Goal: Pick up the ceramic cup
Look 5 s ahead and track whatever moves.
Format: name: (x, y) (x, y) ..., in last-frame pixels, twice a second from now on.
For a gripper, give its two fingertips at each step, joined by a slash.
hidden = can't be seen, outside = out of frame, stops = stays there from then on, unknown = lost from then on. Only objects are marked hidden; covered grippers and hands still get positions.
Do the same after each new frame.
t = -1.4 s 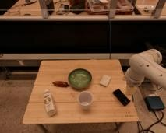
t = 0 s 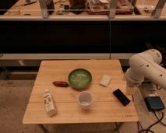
robot's right gripper: (128, 95)/(124, 80) (128, 95)/(124, 80) (128, 95)/(124, 80) (128, 95)/(124, 80) (120, 96)/(114, 80) (114, 96)/(107, 80) (103, 102)/(93, 87) (97, 112)/(83, 98) (95, 113)/(82, 100) (93, 111)/(81, 99) (89, 108)/(83, 100)

